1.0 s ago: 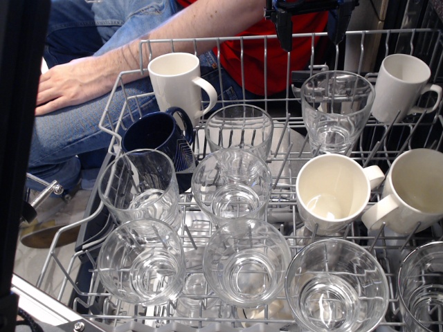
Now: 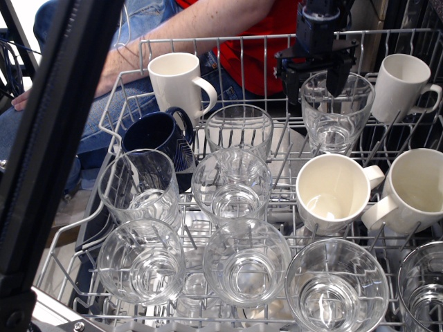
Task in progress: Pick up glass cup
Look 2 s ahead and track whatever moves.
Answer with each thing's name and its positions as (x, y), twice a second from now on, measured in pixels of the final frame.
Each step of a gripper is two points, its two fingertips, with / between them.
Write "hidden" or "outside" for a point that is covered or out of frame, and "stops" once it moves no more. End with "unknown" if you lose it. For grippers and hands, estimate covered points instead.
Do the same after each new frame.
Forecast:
clear glass cup: (336, 113) (337, 114) (336, 115) (343, 108) (354, 79)
black robot gripper: (293, 104)/(335, 96) (297, 116)/(334, 106) (299, 126)/(319, 112) (309, 116)/(319, 110) (321, 82)/(332, 76)

